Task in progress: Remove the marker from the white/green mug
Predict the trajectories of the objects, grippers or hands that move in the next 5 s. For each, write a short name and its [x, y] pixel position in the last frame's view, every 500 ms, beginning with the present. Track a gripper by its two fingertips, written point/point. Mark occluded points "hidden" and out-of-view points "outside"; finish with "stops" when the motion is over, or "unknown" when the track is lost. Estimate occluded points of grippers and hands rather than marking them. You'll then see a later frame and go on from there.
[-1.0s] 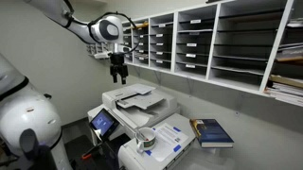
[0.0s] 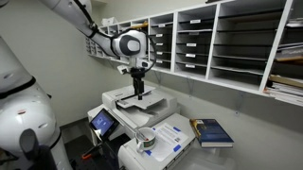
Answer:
marker with red cap: [144, 137] [144, 137] [144, 137] [144, 137] [144, 137] [145, 135] [148, 127] [155, 122] [169, 131] [175, 135] [172, 139]
gripper: [140, 99]/[136, 94] [141, 124]/[143, 116] [138, 134]/[143, 128] [139, 135]/[143, 130] [140, 136]/[142, 133] [141, 133]/[142, 131] [143, 122]/[144, 120] [149, 116]/[150, 114] [162, 124]/[164, 123] [169, 129]/[171, 128] [167, 132]/[169, 131]

